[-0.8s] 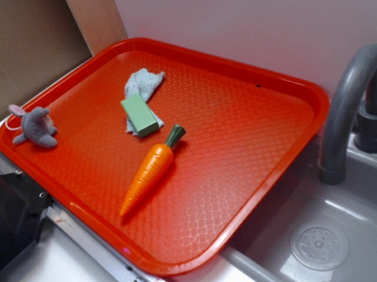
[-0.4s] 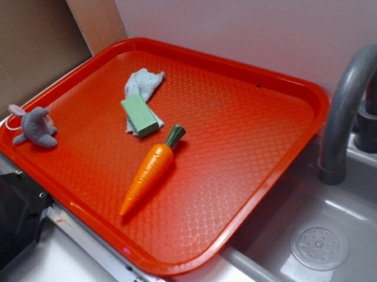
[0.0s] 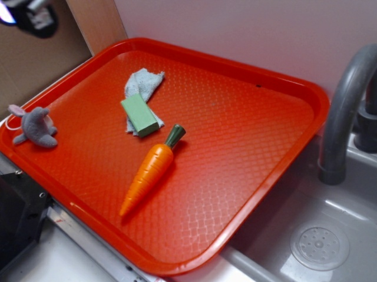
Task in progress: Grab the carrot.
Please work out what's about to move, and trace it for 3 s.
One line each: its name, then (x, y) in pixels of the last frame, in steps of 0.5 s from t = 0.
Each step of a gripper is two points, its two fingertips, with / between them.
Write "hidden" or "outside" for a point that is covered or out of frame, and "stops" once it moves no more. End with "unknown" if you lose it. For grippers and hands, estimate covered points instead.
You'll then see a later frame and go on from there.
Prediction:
orange toy carrot: (152, 169) (152, 169) (152, 169) (152, 169) (151, 160) (150, 150) (150, 143)
robot's right gripper: (37, 18)/(67, 25) (101, 69)/(134, 85) (119, 138)/(151, 163) (133, 156)/(166, 181) (155, 166)/(182, 188) (154, 160)/(174, 179) (132, 70)/(152, 83)

